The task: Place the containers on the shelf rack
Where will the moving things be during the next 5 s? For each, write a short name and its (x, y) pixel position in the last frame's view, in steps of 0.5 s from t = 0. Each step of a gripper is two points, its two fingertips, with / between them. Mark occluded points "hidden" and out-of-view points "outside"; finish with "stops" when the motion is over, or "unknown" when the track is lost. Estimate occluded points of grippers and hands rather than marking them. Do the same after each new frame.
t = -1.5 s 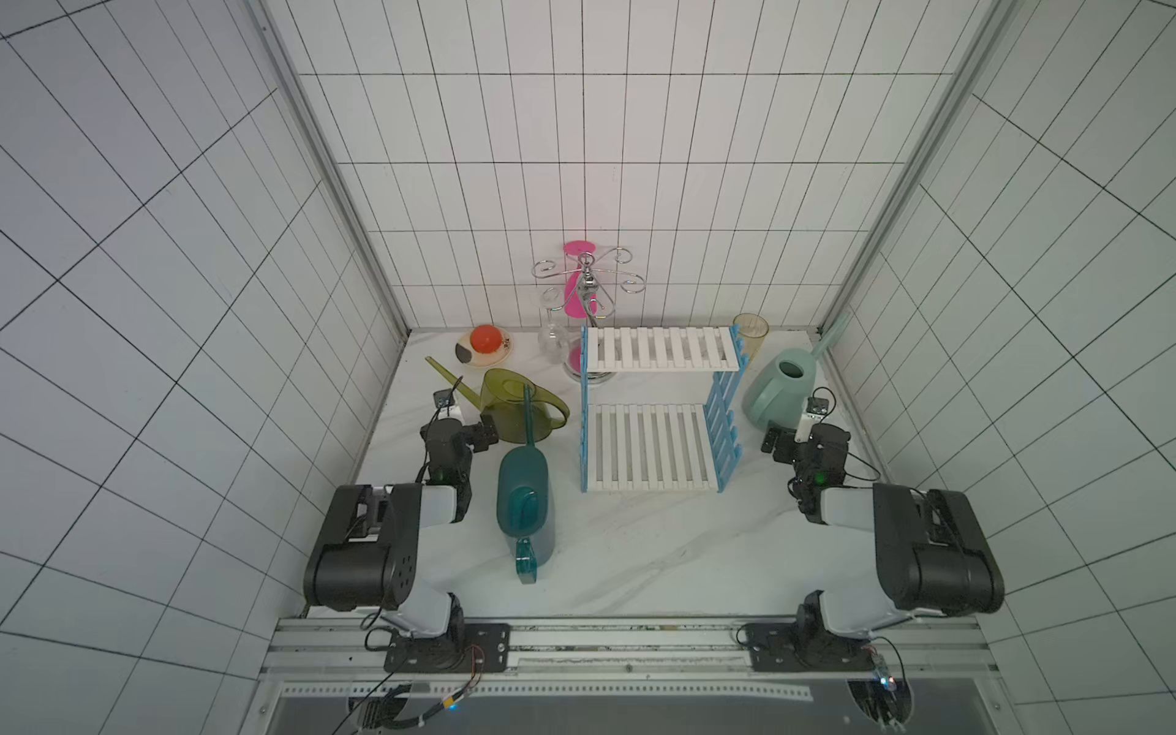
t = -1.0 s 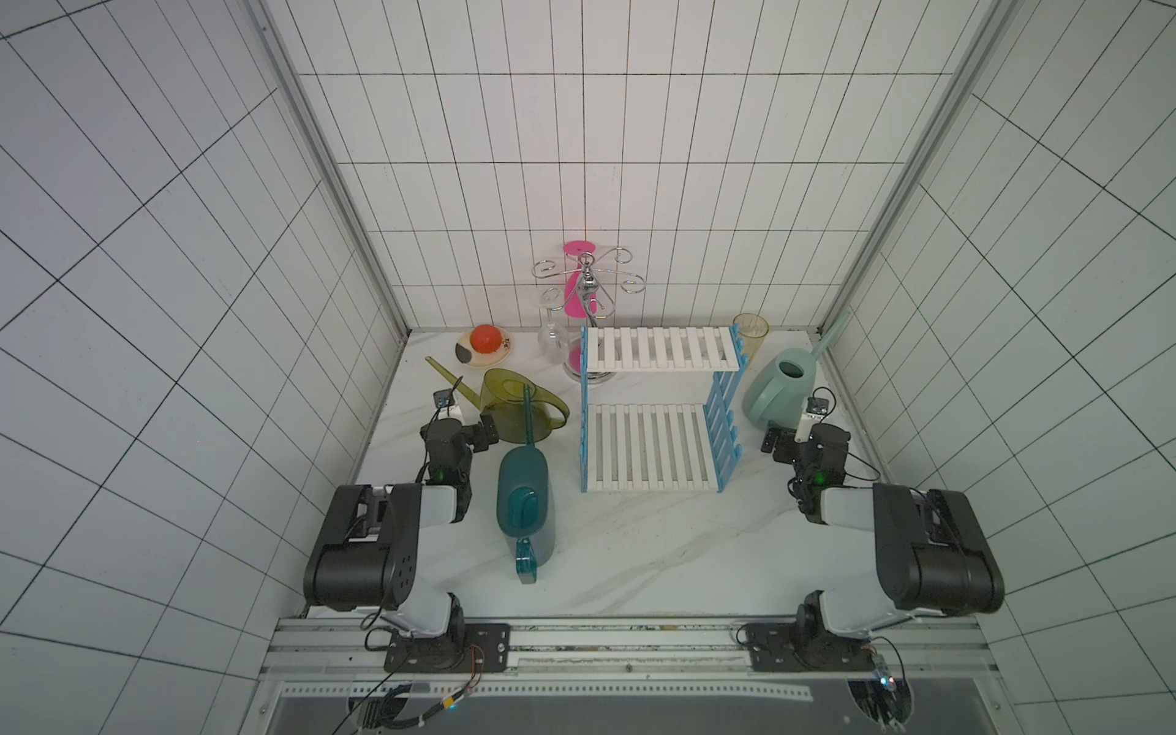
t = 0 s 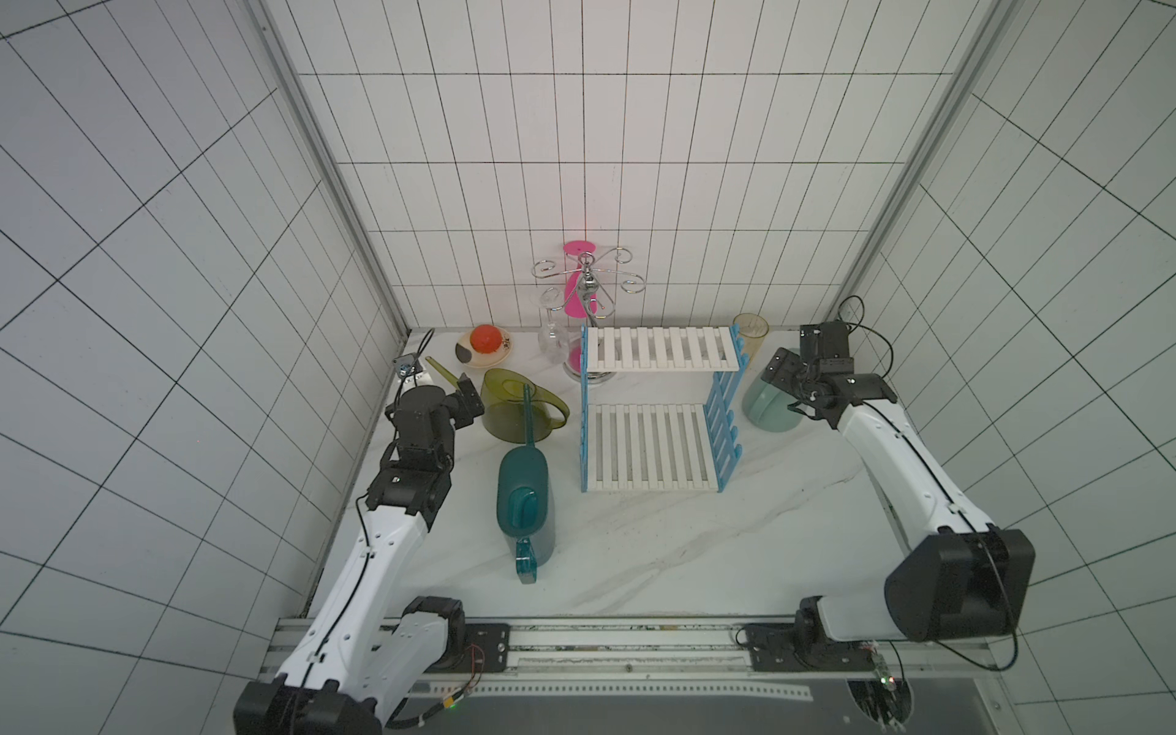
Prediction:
mint green watering can: (783, 388) (783, 388) (783, 388) (786, 387) (791, 383) (806, 378) (806, 379) (720, 399) (652, 489) (674, 503) (688, 484)
robot's right gripper: (777, 366)/(819, 389) (769, 374)/(810, 396) (767, 386)/(802, 402) (780, 399)/(800, 406) (789, 407)/(802, 411) (813, 401)/(828, 406) (825, 406)/(842, 409) (758, 436)/(769, 430) (698, 501)/(704, 488) (719, 518)/(726, 505) (728, 503)/(738, 495)

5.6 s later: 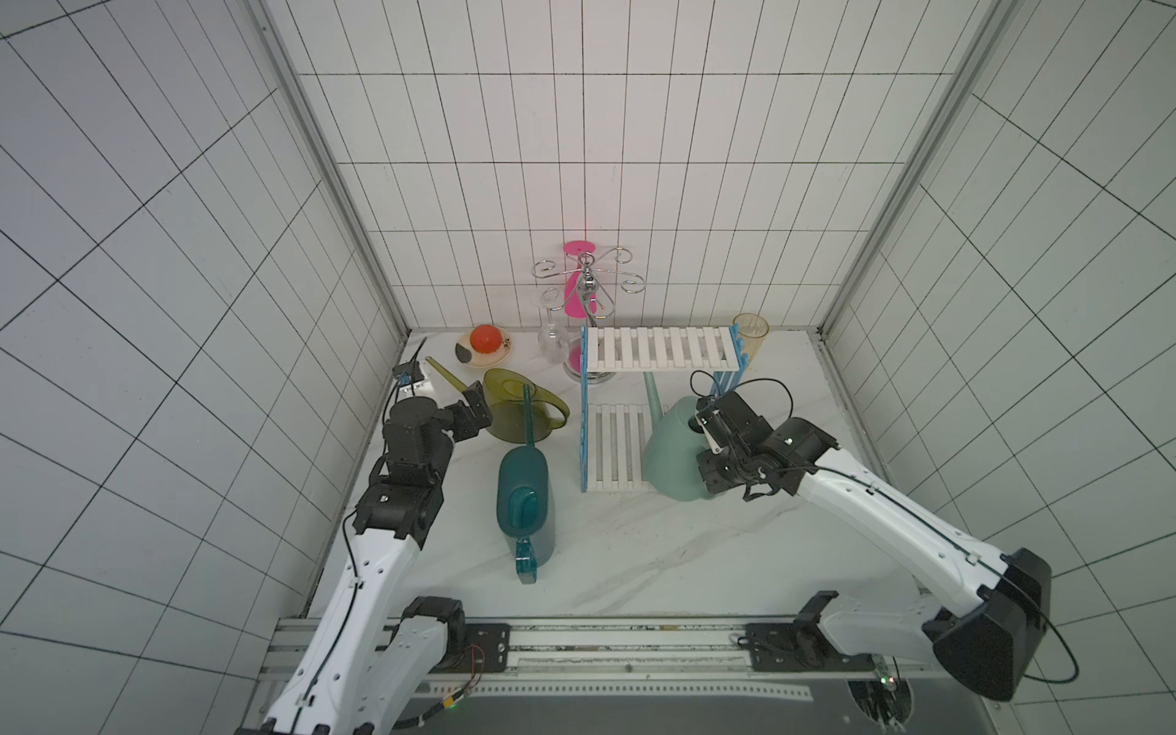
robot's left gripper: (430, 401)/(478, 385) (430, 401)/(479, 386) (430, 401)/(479, 386) (431, 401)/(480, 386) (432, 404)/(480, 388) (440, 417)/(488, 400) (462, 457)/(515, 441) (486, 514)/(536, 502) (500, 550)/(550, 541) (503, 556)/(546, 546) (517, 551)/(538, 546)
robot's right gripper: (707, 470)/(720, 466) (700, 451)/(714, 448) (695, 448)/(709, 446) (696, 453)/(710, 452) (690, 448)/(718, 447) (695, 434)/(745, 435) (697, 437)/(752, 435) (705, 434)/(759, 433) stops

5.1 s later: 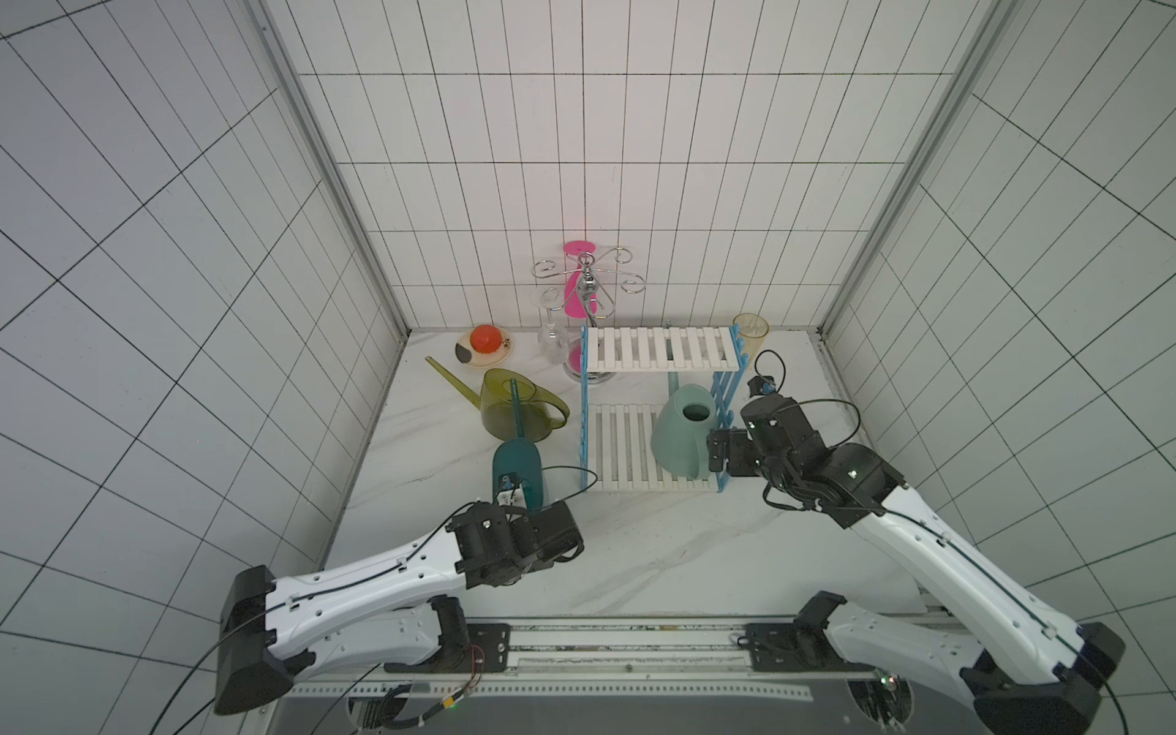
dark teal watering can: (520, 496) (513, 494) (513, 496) (523, 502) (530, 503) (541, 514) (561, 518) (585, 509) (603, 491) (609, 475) (607, 461)
robot's left gripper: (519, 549)/(533, 546) (512, 550)/(525, 547) (506, 547)/(519, 547) (502, 556)/(514, 559) (501, 555)/(513, 558) (505, 567)/(516, 572) (522, 569)/(533, 575) (553, 557)/(564, 562) (574, 536)/(586, 539) (592, 520)/(604, 523) (593, 506)/(605, 508)

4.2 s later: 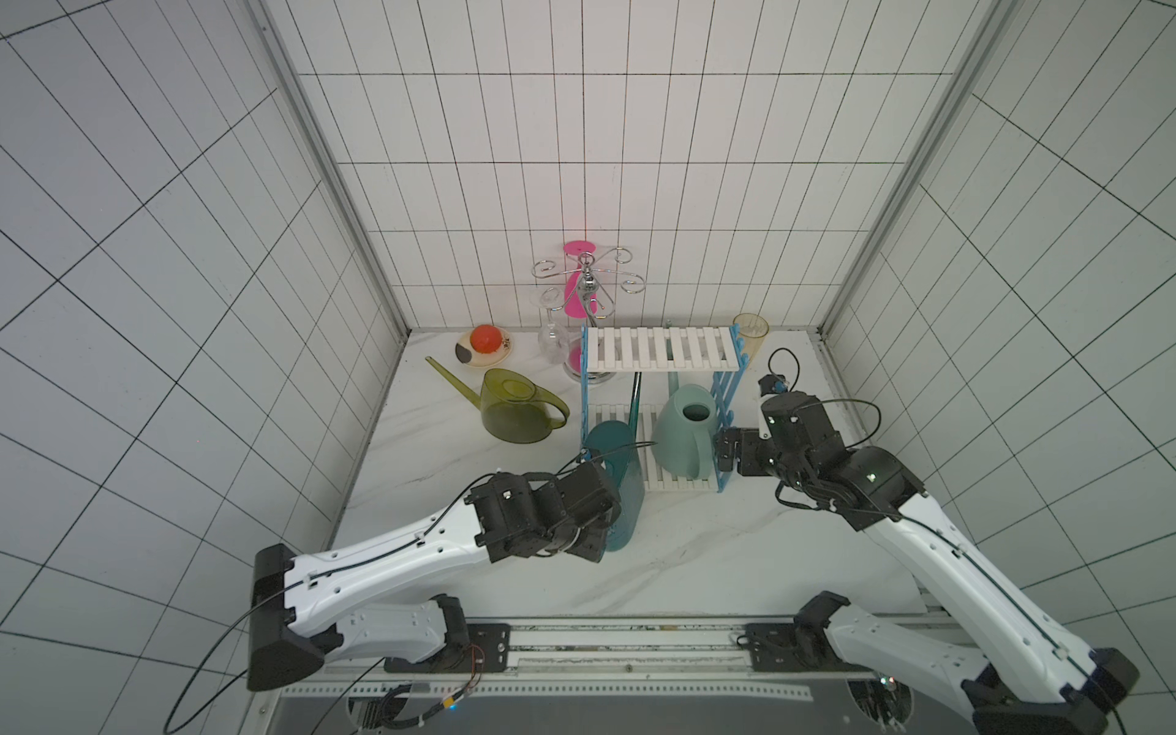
dark teal watering can: (610, 483) (608, 469) (606, 455) (607, 444) (615, 437) (622, 431) (627, 427) stops
robot's left gripper: (588, 530)/(600, 533) (592, 514)/(604, 516) (594, 502)/(606, 504) (595, 493)/(607, 495) (605, 489)/(616, 491) (613, 473)/(625, 475) (619, 465)/(630, 467) (617, 462)/(632, 464) (616, 459)/(636, 462) (616, 459)/(651, 467) (515, 408)/(570, 396)
robot's right gripper: (716, 439)/(768, 440) (715, 438)/(767, 438) (715, 436)/(768, 436) (715, 434)/(767, 435) (716, 434)/(768, 435) (720, 434)/(772, 435) (721, 434)/(773, 435) (723, 435)/(774, 437) (724, 436)/(776, 438) (729, 435)/(781, 437) (698, 448)/(736, 418)

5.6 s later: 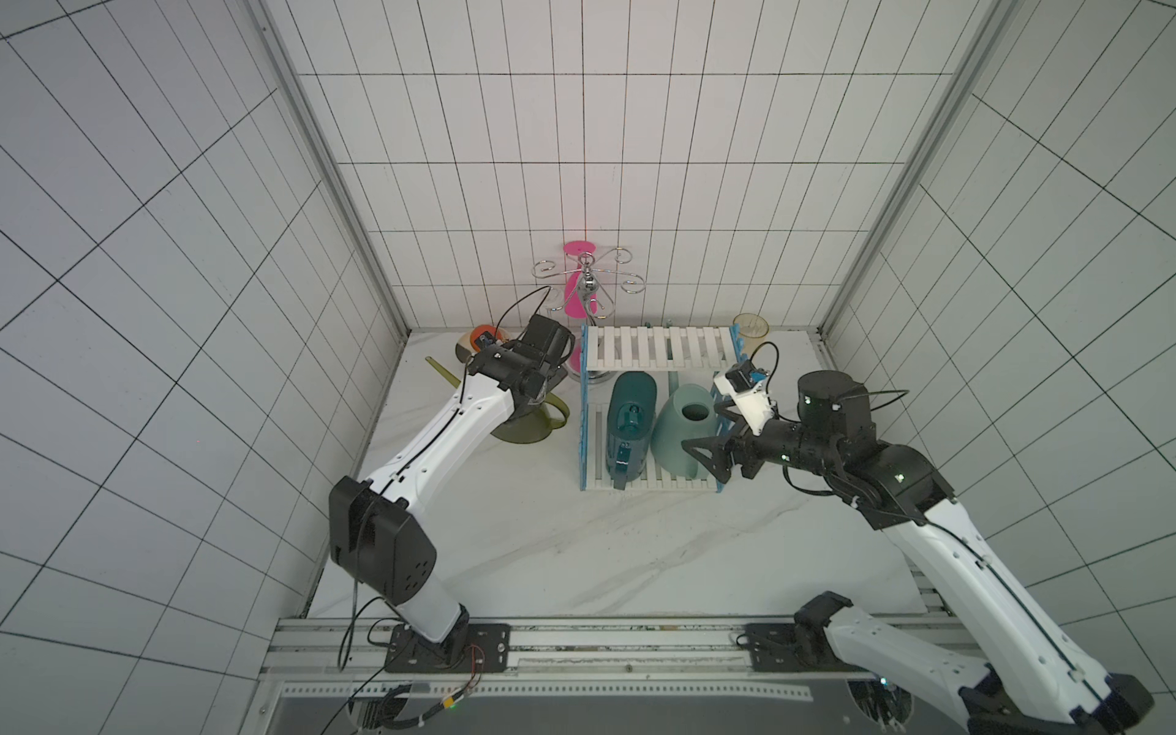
translucent olive watering can: (516, 404) (516, 404) (516, 404) (510, 402) (503, 401) (496, 399) (512, 356) (527, 312) (592, 316) (631, 317) (632, 315)
robot's left gripper: (509, 406)/(545, 372) (528, 410)/(553, 379) (533, 417)/(554, 392) (535, 418)/(550, 402) (525, 428)/(533, 418) (510, 426)/(521, 417) (485, 408)/(499, 402) (528, 362)/(544, 361) (612, 356)/(628, 358) stops
robot's right gripper: (683, 444)/(715, 409) (686, 444)/(720, 409) (686, 446)/(720, 413) (688, 447)/(722, 414) (688, 445)/(724, 413) (695, 444)/(732, 413) (701, 440)/(742, 411) (715, 429)/(761, 403) (731, 425)/(783, 404) stops

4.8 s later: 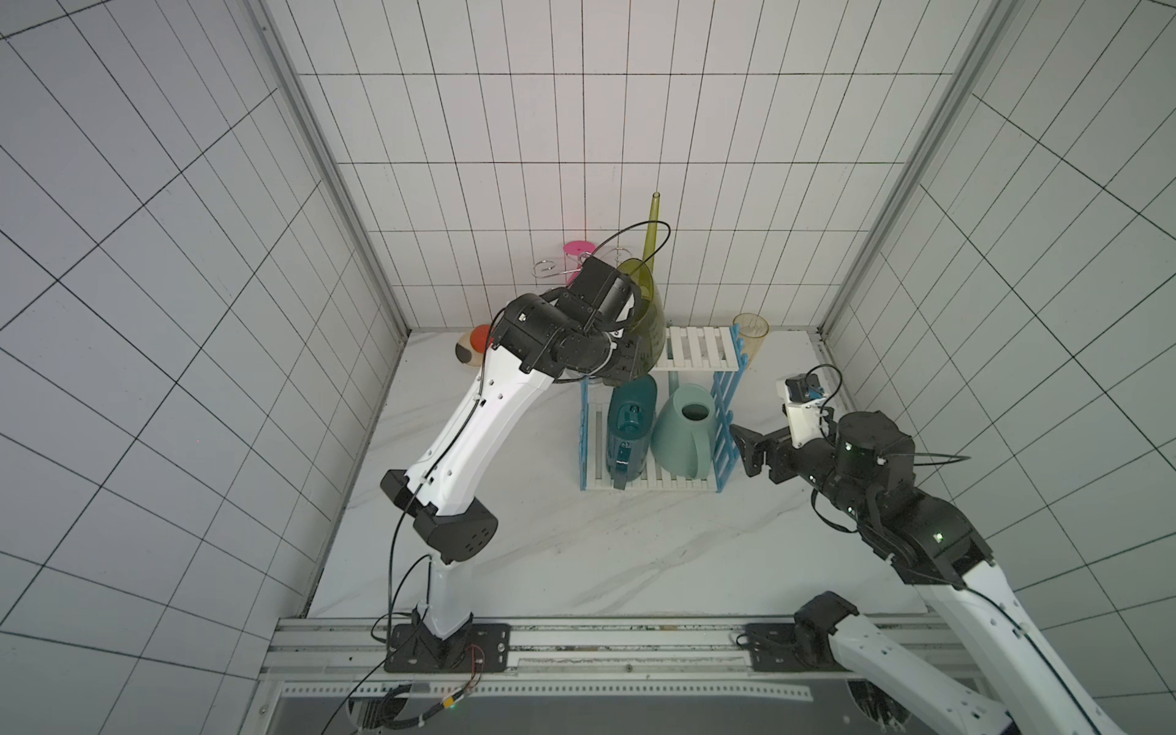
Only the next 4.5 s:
robot's left gripper: (619, 360)/(635, 363) (619, 357)/(635, 360) (620, 353)/(637, 357) (617, 351)/(636, 356) (611, 353)/(633, 359) (598, 361)/(623, 369) (584, 358)/(615, 368) (421, 343)/(480, 332) (419, 423)/(467, 411) (438, 428)/(481, 418)
robot's right gripper: (731, 427)/(784, 408) (733, 427)/(785, 408) (734, 426)/(786, 407) (733, 425)/(785, 407) (734, 426)/(786, 408) (734, 426)/(786, 408) (736, 426)/(789, 408) (775, 385)/(833, 381) (817, 416)/(865, 437) (801, 430)/(844, 449)

